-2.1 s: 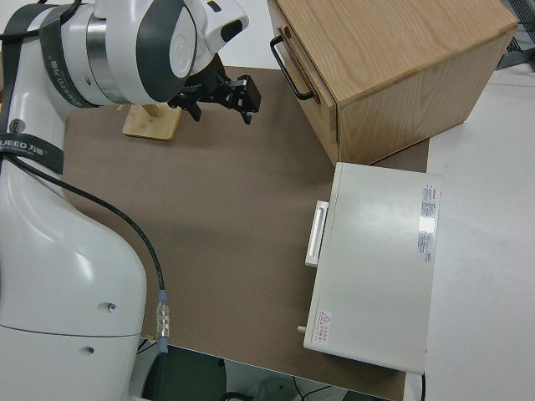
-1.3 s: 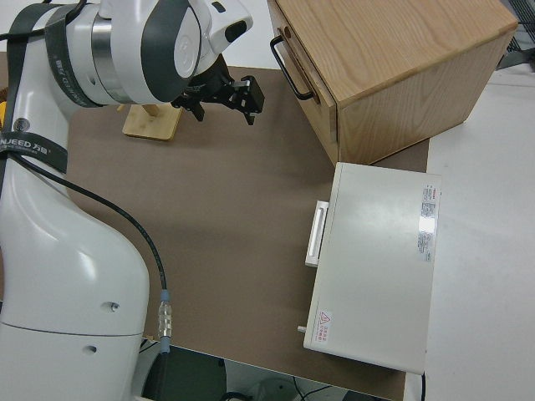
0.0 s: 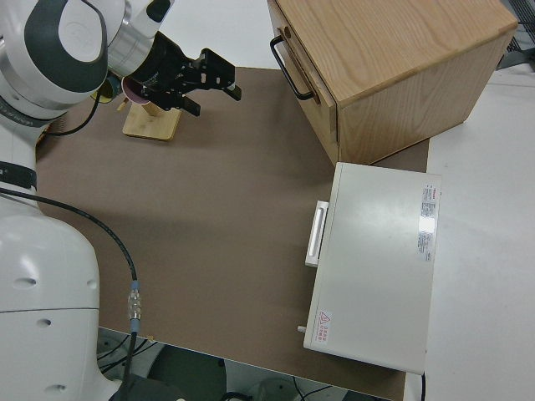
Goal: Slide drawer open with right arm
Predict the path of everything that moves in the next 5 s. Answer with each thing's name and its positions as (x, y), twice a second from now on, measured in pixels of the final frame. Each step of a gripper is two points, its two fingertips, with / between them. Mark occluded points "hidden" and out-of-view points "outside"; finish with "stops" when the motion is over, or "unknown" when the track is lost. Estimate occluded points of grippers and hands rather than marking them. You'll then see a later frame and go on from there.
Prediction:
wooden drawer with black handle: (351, 60) (351, 60) (351, 60) (351, 60) (351, 60) (351, 60) (351, 60) (350, 60) (348, 61) (346, 62) (333, 67)
robot's right gripper: (240, 96)/(202, 111) (238, 72)/(213, 100) (242, 52)/(228, 86) (247, 49)/(243, 84) (250, 48)/(254, 80) (259, 54)/(265, 83) (277, 48)/(282, 77) (289, 50)/(292, 71) (293, 60)/(293, 65) (290, 60)/(291, 66) (272, 68)/(273, 73)

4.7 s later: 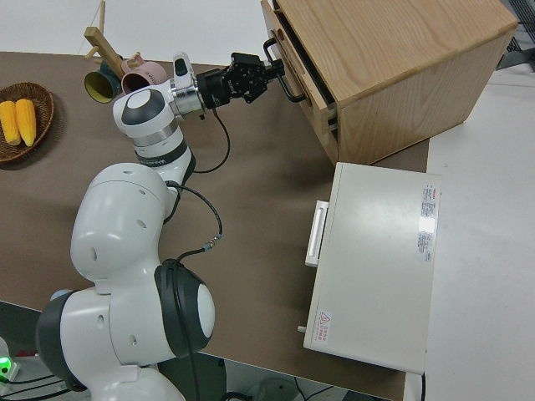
wooden drawer with black handle: (344, 63) (323, 71) (301, 79) (282, 87) (264, 94) (254, 98) stops
small green carton: hidden hidden (281, 97) (260, 106) (240, 116) (229, 121) stops
robot's right gripper: (284, 62)/(285, 68) (259, 74)/(260, 79) (234, 85)/(236, 90) (208, 97)/(210, 102) (188, 106)/(190, 111) (178, 111)/(181, 116) (177, 111)/(180, 117) (157, 104)/(171, 127) (155, 102)/(168, 126) (143, 99)/(143, 121) (141, 97)/(120, 109)

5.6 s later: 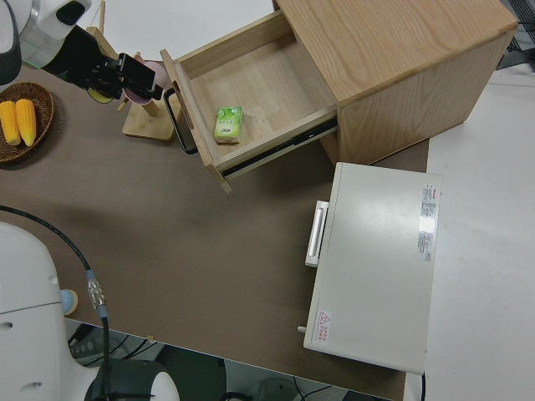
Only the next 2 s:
robot's right gripper: (162, 95)/(124, 95) (226, 98)/(179, 95) (263, 105)/(215, 102) (270, 113)/(224, 110) (273, 111)/(227, 112)

